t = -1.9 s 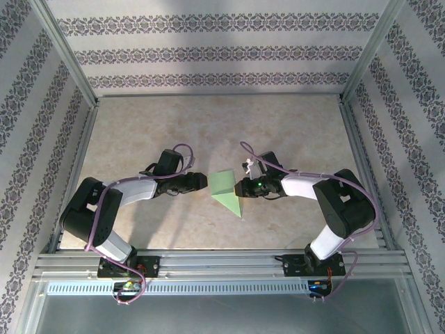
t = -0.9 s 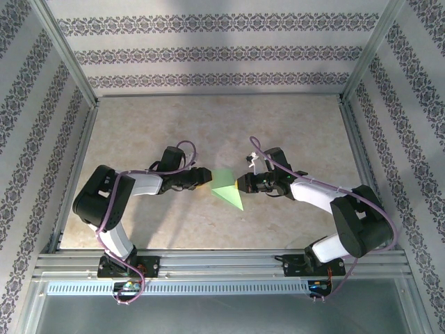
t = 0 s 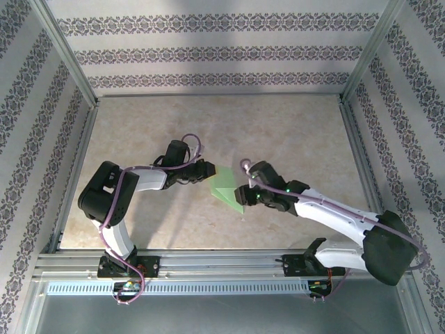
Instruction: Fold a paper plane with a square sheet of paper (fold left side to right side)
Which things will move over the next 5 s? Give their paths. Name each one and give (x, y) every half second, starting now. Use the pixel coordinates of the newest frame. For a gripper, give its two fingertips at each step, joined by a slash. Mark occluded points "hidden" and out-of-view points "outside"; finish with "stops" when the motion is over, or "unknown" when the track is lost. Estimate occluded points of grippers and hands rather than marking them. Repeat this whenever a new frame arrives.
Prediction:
robot's left gripper: (216, 173)/(218, 172) (219, 170)/(221, 169) (220, 170)/(222, 169) (220, 170)/(222, 169) (219, 170)/(222, 169) (193, 167)/(198, 164) (193, 177)/(197, 175) (202, 186)/(207, 184) (209, 192)/(218, 190) (213, 190)/(221, 188) (214, 189)/(223, 188)
robot's right gripper: (238, 194)/(246, 192) (228, 205)/(238, 199) (230, 202)/(240, 197) (232, 203)/(240, 199) (235, 201)/(237, 200) (234, 203)/(234, 203) (228, 204)/(229, 204) (225, 205)/(225, 205) stops

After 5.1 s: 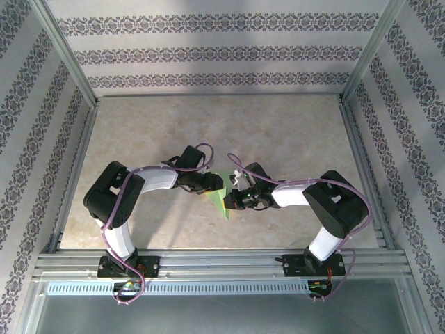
robot's left gripper: (214, 190)/(223, 188) (214, 190)/(223, 188) (214, 190)/(222, 188) (214, 190)/(222, 188) (214, 190)/(222, 188) (214, 190)/(223, 188) (214, 190)/(223, 188) (213, 185)/(222, 184) (222, 185)/(223, 185) (222, 189)/(223, 189) (221, 190)/(222, 190)
robot's right gripper: (223, 205)/(223, 205) (222, 203)/(225, 203) (228, 192)/(232, 193) (225, 193)/(228, 195) (225, 193)/(225, 193) stops

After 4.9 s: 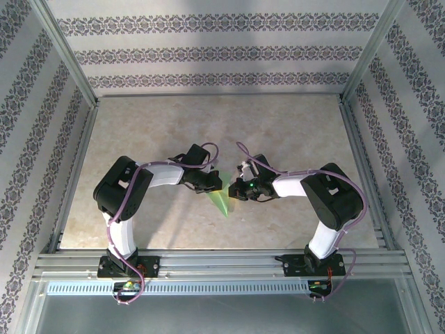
robot's right gripper: (228, 196)/(228, 196) (228, 192)/(230, 193) (230, 188)/(230, 189) (219, 206)/(219, 206) (220, 212)/(221, 212) (221, 214)/(221, 214) (220, 214)/(220, 214) (220, 215)/(220, 215) (220, 218)/(221, 218) (225, 214)/(225, 214) (223, 205)/(224, 205)

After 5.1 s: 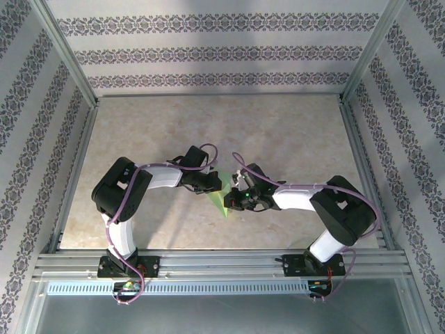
robot's left gripper: (221, 190)/(221, 190) (221, 190)/(221, 190) (220, 182)/(221, 181) (222, 193)/(222, 192) (222, 194)/(222, 194) (219, 188)/(219, 187) (213, 172)/(213, 172) (211, 165)/(211, 165) (207, 167)/(207, 167) (219, 180)/(220, 180) (218, 181)/(219, 181)

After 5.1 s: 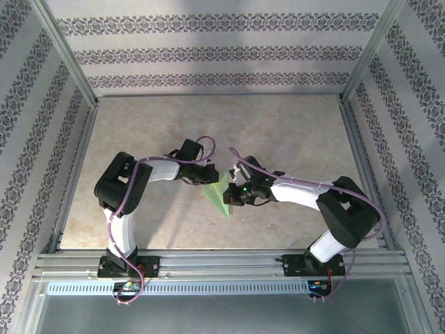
robot's left gripper: (218, 181)/(219, 181) (218, 181)/(219, 181) (218, 181)/(219, 181) (218, 181)/(219, 181) (218, 181)/(219, 181) (218, 181)/(219, 181) (218, 181)/(219, 181) (218, 181)/(219, 181) (214, 164)/(218, 163) (194, 157)/(202, 155) (186, 162)/(195, 160)
robot's right gripper: (224, 202)/(224, 202) (218, 198)/(218, 198) (217, 194)/(217, 194) (217, 202)/(217, 202) (219, 206)/(220, 206) (221, 209)/(221, 209) (224, 214)/(224, 214) (228, 221)/(228, 221) (239, 199)/(248, 202) (235, 185)/(242, 186) (223, 185)/(228, 186)

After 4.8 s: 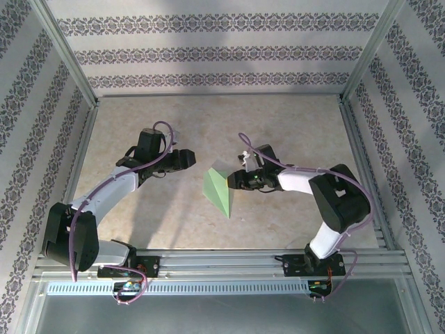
green folded paper: (217, 190) (217, 189) (225, 161) (221, 146) (217, 142) (216, 142) (216, 143) (216, 143) (215, 143) (219, 143) hidden
robot's left gripper: (187, 161)/(196, 159) (185, 163)/(194, 161) (183, 149)/(194, 148) (194, 136)/(198, 139) (207, 141)/(210, 145) (213, 143)/(214, 144) (213, 142)/(213, 142) (214, 142)/(214, 142) (213, 142)/(215, 143) (182, 136)/(196, 142) (126, 143)/(147, 143)
robot's right gripper: (226, 184)/(232, 185) (224, 185)/(225, 185) (229, 161)/(229, 161) (235, 141)/(235, 141) (226, 146)/(226, 146) (223, 146)/(223, 146) (236, 150)/(240, 144) (222, 160)/(226, 156) (223, 151)/(223, 151) (228, 153)/(229, 152) (235, 160)/(236, 160)

